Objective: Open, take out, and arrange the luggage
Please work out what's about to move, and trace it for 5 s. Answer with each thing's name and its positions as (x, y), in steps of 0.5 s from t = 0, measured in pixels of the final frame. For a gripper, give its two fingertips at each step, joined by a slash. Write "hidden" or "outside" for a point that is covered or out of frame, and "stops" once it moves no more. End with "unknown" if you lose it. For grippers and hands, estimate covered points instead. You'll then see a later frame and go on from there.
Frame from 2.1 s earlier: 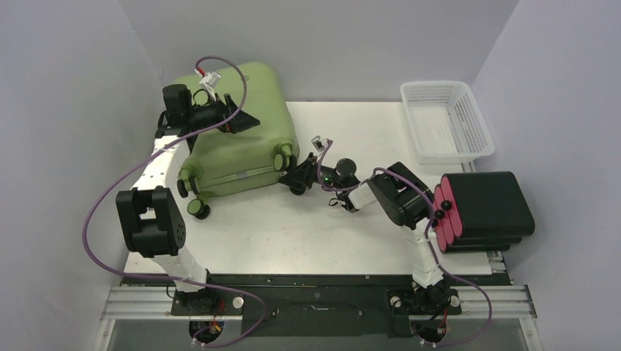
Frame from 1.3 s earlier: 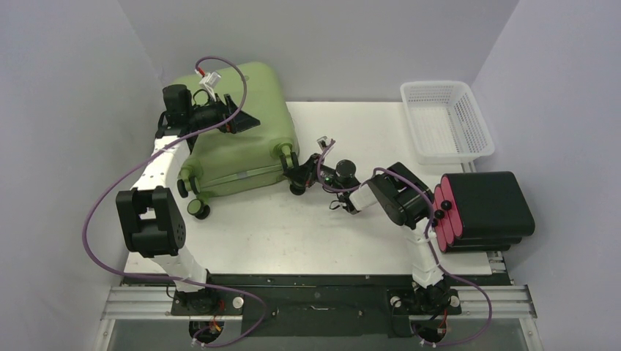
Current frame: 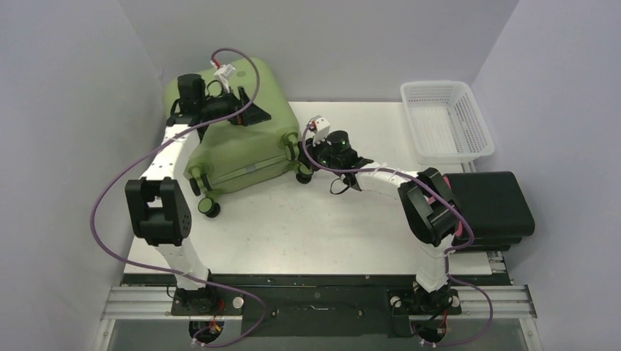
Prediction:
left gripper: (271, 117)/(245, 95) (291, 124)/(267, 100) (311, 130)/(289, 106) (311, 147)/(310, 127) (309, 155)/(321, 143) (309, 159)/(325, 152) (289, 175)/(304, 163) (286, 176)/(304, 151) (304, 165)/(328, 125) (296, 170)/(324, 139) (293, 173)/(322, 149)
right gripper: (302, 152)/(304, 158) (302, 153)/(304, 158) (302, 153)/(305, 159) (308, 150)/(311, 156) (313, 147)/(315, 152) (315, 144)/(316, 150) (310, 142)/(311, 148) stops

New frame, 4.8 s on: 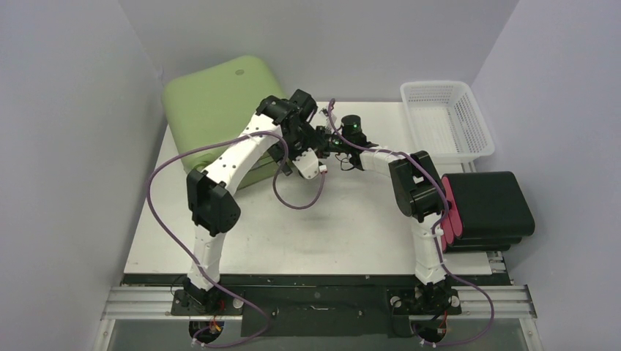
green hard-shell suitcase: (231, 128) (231, 128) (231, 128) (231, 130) (231, 130) (235, 132) (238, 135) (241, 138) (242, 135) (244, 133) (244, 131)
left gripper: (291, 173)/(321, 148) (298, 173)/(324, 149) (291, 177)/(319, 154) (283, 195)/(309, 173) (271, 199)/(291, 177) (256, 144)/(259, 117) (230, 129)/(245, 111) (228, 129)/(244, 110) (232, 128)/(247, 104) (228, 124)/(237, 93) (213, 119)/(214, 85)
right gripper: (310, 141)/(310, 146) (310, 141)/(310, 146) (307, 141)/(308, 146) (301, 150)/(304, 154) (304, 149)/(307, 154) (308, 158)/(310, 162) (306, 169)/(308, 173) (303, 179)/(305, 183) (310, 166)/(312, 170) (316, 154)/(318, 158) (317, 151)/(319, 155)

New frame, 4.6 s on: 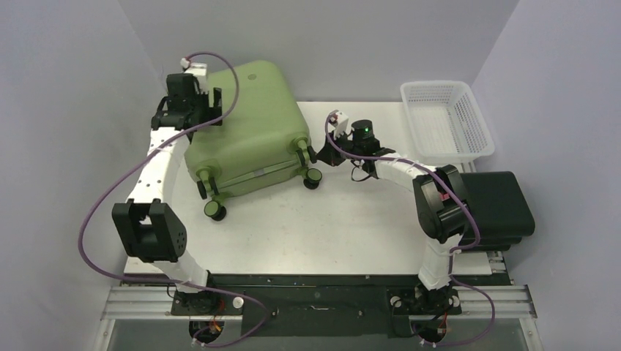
green hard-shell suitcase: (244, 133) (244, 130) (244, 127) (244, 127) (244, 127) (244, 127) (244, 127) (244, 127) (240, 126) (228, 124) (216, 121)
left gripper: (219, 123)/(219, 90) (211, 117)/(212, 83) (202, 112)/(205, 77) (195, 96)/(212, 75) (188, 80)/(220, 73) (182, 65)/(228, 71) (237, 91)/(273, 95) (322, 155)/(339, 146) (311, 169)/(327, 159) (282, 187)/(301, 174) (253, 205)/(275, 189)
right gripper: (316, 154)/(318, 158) (317, 149)/(319, 154) (318, 145)/(320, 149) (318, 142)/(320, 148) (317, 140)/(319, 146) (316, 139)/(318, 145) (315, 140)/(317, 145) (317, 140)/(319, 146) (314, 142)/(316, 148) (298, 146)/(300, 151) (282, 150)/(284, 154)

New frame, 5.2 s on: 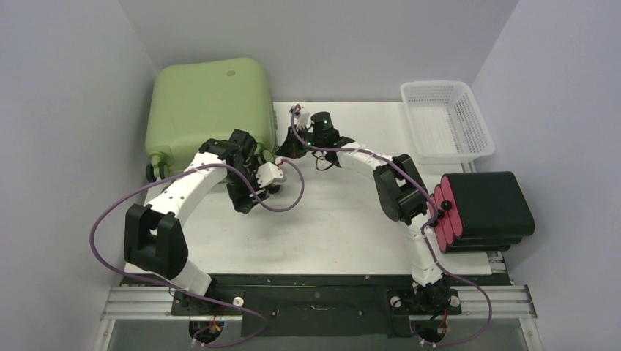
green hard-shell suitcase: (212, 120) (212, 120) (214, 123) (214, 123) (214, 123) (214, 123) (221, 124) (227, 130) (224, 135) (218, 138) (217, 139)
left gripper: (244, 211)/(266, 194) (247, 199)/(267, 180) (238, 169)/(252, 141) (186, 136)/(191, 103) (167, 116)/(160, 85) (169, 105)/(154, 76) (189, 104)/(180, 75) (227, 115)/(224, 86) (246, 129)/(245, 100) (246, 141)/(248, 111) (273, 159)/(279, 134)
right gripper: (277, 151)/(278, 155) (277, 144)/(279, 148) (278, 135)/(280, 139) (277, 126)/(279, 130) (277, 125)/(278, 128) (276, 123)/(278, 127) (280, 130)/(282, 134) (285, 147)/(287, 151) (279, 161)/(282, 165) (268, 173)/(271, 177) (279, 167)/(281, 171)

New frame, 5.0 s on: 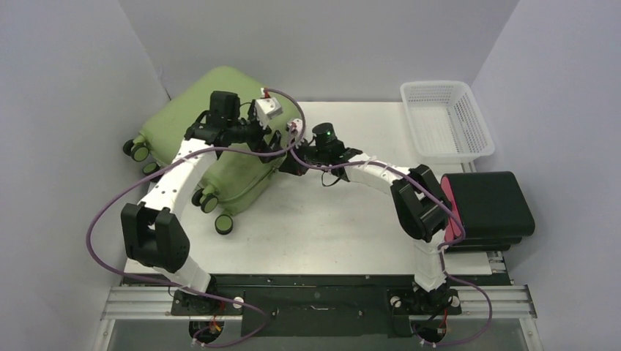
green hard-shell suitcase: (217, 139) (217, 139) (216, 135) (225, 135) (245, 142) (249, 148) (255, 141) stops
left gripper: (273, 159)/(279, 134) (274, 171)/(283, 149) (260, 169)/(268, 145) (239, 146)/(243, 115) (236, 133)/(241, 100) (272, 155)/(275, 126) (286, 172)/(294, 144) (295, 112)/(307, 81) (297, 109)/(311, 81) (298, 109)/(315, 84) (296, 108)/(314, 85)
right gripper: (279, 167)/(281, 171) (296, 142)/(297, 145) (298, 128)/(300, 131) (307, 137)/(309, 140) (320, 160)/(322, 164) (316, 180)/(318, 184) (334, 155)/(336, 159) (337, 163)/(339, 167) stops

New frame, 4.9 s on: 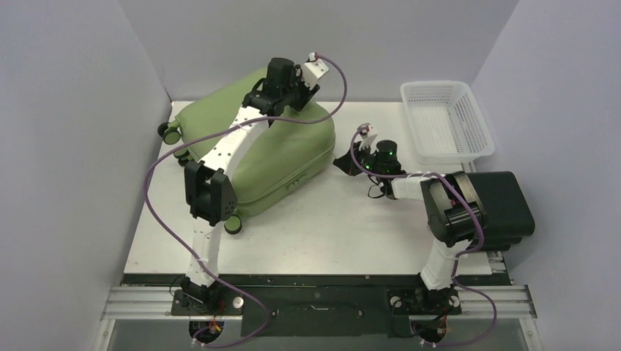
green hard-shell suitcase: (255, 141) (255, 141) (255, 141) (255, 141) (255, 141) (255, 142) (256, 153) (247, 170) (245, 172) (241, 173) (239, 172)
left gripper: (300, 110)/(318, 87) (274, 100)/(286, 74) (247, 91)/(254, 61) (227, 86)/(228, 54) (212, 89)/(204, 60) (215, 89)/(206, 59) (227, 91)/(223, 61) (251, 100)/(253, 69) (272, 106)/(275, 74) (282, 126)/(291, 95) (284, 130)/(294, 99)
right gripper: (333, 161)/(335, 165) (336, 167)/(338, 171) (339, 174)/(341, 177) (341, 166)/(343, 172) (339, 111)/(346, 124) (331, 112)/(340, 131) (324, 119)/(338, 138) (312, 151)/(322, 161) (333, 176)/(345, 193) (323, 192)/(317, 210) (313, 204)/(305, 218)

